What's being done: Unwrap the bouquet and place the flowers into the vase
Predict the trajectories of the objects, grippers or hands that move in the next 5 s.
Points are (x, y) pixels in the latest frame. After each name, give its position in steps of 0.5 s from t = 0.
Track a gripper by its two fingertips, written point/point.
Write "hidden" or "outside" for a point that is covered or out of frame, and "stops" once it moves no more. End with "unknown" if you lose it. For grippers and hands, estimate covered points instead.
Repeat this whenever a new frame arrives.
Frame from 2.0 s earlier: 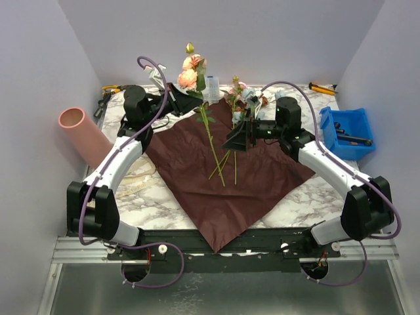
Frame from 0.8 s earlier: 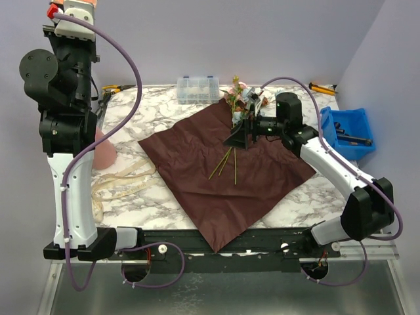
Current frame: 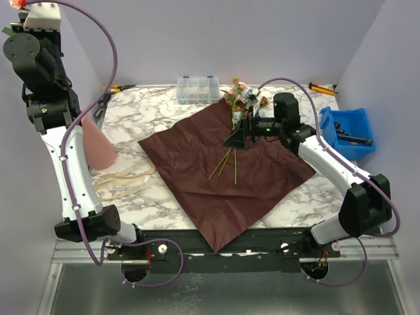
peach rose stem: (43, 51) (48, 54) (61, 66) (72, 80) (64, 89) (62, 95) stops
robot's left gripper: (30, 20)/(31, 20) (41, 26)/(41, 26) (62, 49)/(62, 49) (71, 77)/(71, 77) (57, 87)/(65, 86) (56, 102)/(79, 99) (87, 118)/(115, 121) (142, 139)/(163, 147) (147, 137)/(167, 143) stops
robot's right gripper: (223, 143)/(230, 134) (221, 142)/(229, 134) (221, 142)/(229, 134) (221, 143)/(229, 134) (221, 143)/(229, 135) (222, 144)/(229, 135) (223, 144)/(232, 135) (248, 128)/(260, 128) (249, 120)/(256, 122) (245, 114)/(251, 116) (248, 116)/(248, 116)

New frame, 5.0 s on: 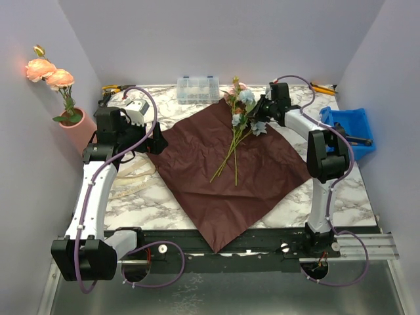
blue flower stem: (245, 131) (244, 120) (238, 125) (230, 133) (225, 138) (223, 141) (222, 144) (219, 143) (196, 126) (121, 84) (65, 56)
robot's left gripper: (148, 138)/(168, 143) (148, 138)/(168, 142) (162, 134)/(177, 140) (196, 123)/(201, 126) (213, 122)/(217, 126) (215, 118)/(218, 121) (218, 119)/(219, 120) (214, 119)/(214, 119) (191, 113)/(191, 113) (122, 76)/(122, 76) (64, 30)/(64, 30)
robot's right gripper: (248, 116)/(248, 116) (248, 97)/(248, 97) (237, 106)/(237, 106) (226, 118)/(226, 118) (223, 122)/(223, 122) (222, 125)/(222, 125) (222, 127)/(222, 127) (222, 129)/(222, 125) (223, 127)/(226, 118) (225, 129)/(229, 118) (224, 127)/(229, 116)

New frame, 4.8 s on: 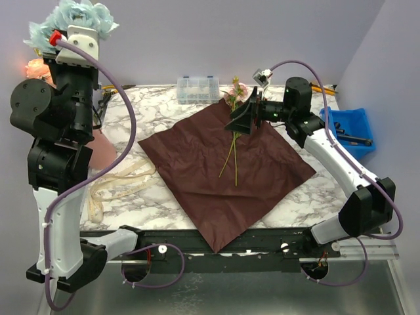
blue flower stem: (75, 59) (49, 53) (43, 53) (52, 56) (48, 60) (78, 72) (135, 89) (176, 104) (180, 105) (178, 104) (179, 97)
robot's left gripper: (78, 41)/(78, 41) (47, 21)/(47, 21) (42, 4)/(42, 4) outside (9, 2)/(9, 2) (51, 24)/(51, 24) (138, 69)/(138, 69) (168, 80)/(168, 80) (173, 81)/(173, 81) (176, 81)/(176, 81) (166, 80)/(185, 86)
robot's right gripper: (225, 127)/(230, 116) (223, 128)/(228, 119) (222, 129)/(228, 120) (222, 129)/(228, 121) (222, 129)/(228, 121) (220, 128)/(224, 121) (205, 132)/(206, 128) (181, 132)/(192, 118) (191, 133)/(198, 112) (195, 135)/(201, 114) (197, 141)/(197, 140)

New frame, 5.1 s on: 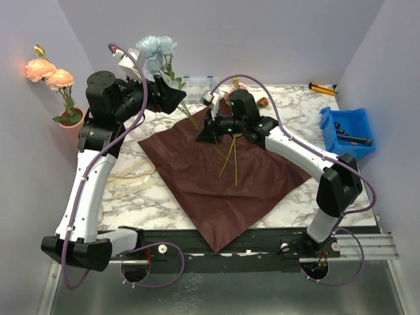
blue flower stem: (179, 95) (179, 91) (179, 95) (157, 88) (81, 56) (62, 56) (55, 56) (48, 56) (43, 63) (47, 80) (54, 95)
robot's left gripper: (167, 86)/(186, 92) (175, 112)/(189, 112) (181, 95)/(182, 95) (164, 94)/(164, 94) (83, 59)/(84, 59) (58, 48)/(58, 48) (48, 46)/(48, 46) (46, 47)/(47, 47) (46, 62)/(46, 62) (46, 89)/(46, 89) (50, 108)/(67, 104)
robot's right gripper: (195, 139)/(195, 138) (190, 138)/(190, 137) (189, 145)/(189, 145) (197, 154)/(199, 137) (215, 148)/(223, 128) (231, 141)/(241, 122) (233, 141)/(243, 122) (233, 140)/(244, 122) (233, 141)/(244, 122) (233, 143)/(244, 125) (234, 144)/(244, 127)

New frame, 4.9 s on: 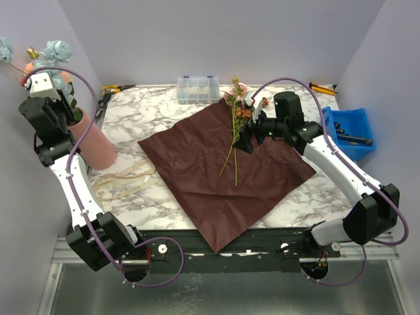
blue flower stem: (52, 93) (59, 100) (62, 104) stops
brown wrapping paper: (224, 171) (224, 171) (224, 171) (224, 171) (225, 171) (225, 171) (225, 172) (227, 174) (229, 175) stops
robot's left gripper: (52, 105)/(63, 103) (50, 116)/(80, 109) (86, 128)/(114, 127) (138, 148)/(157, 155) (146, 150)/(165, 157) (142, 147)/(162, 152) stops
robot's right gripper: (233, 144)/(244, 126) (234, 145)/(244, 128) (234, 146)/(245, 129) (235, 145)/(248, 137) (226, 123)/(234, 120) (229, 124)/(235, 122) (234, 127)/(242, 126) stops

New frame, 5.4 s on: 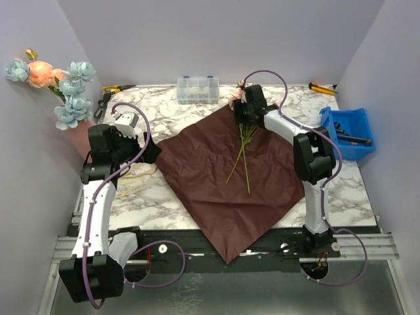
pink rose stem: (241, 134) (239, 134) (240, 133) (242, 131) (245, 133) (248, 140) (247, 144) (242, 146) (226, 134) (170, 111) (66, 97)
robot's left gripper: (141, 145)/(161, 149) (141, 145)/(161, 149) (141, 144)/(161, 148) (143, 145)/(163, 149) (162, 137)/(175, 141) (180, 126)/(186, 123) (209, 121)/(213, 113) (220, 113)/(221, 111) (218, 109)/(218, 109) (187, 84)/(189, 85) (77, 94)/(80, 95)
robot's right gripper: (234, 121)/(246, 119) (234, 126)/(243, 125) (234, 127)/(235, 127) (232, 104)/(232, 104) (232, 125)/(232, 125) (235, 127)/(234, 128) (229, 133)/(228, 134) (225, 137)/(224, 138) (228, 138)/(224, 144) (236, 137)/(233, 137) (233, 138)/(234, 138)

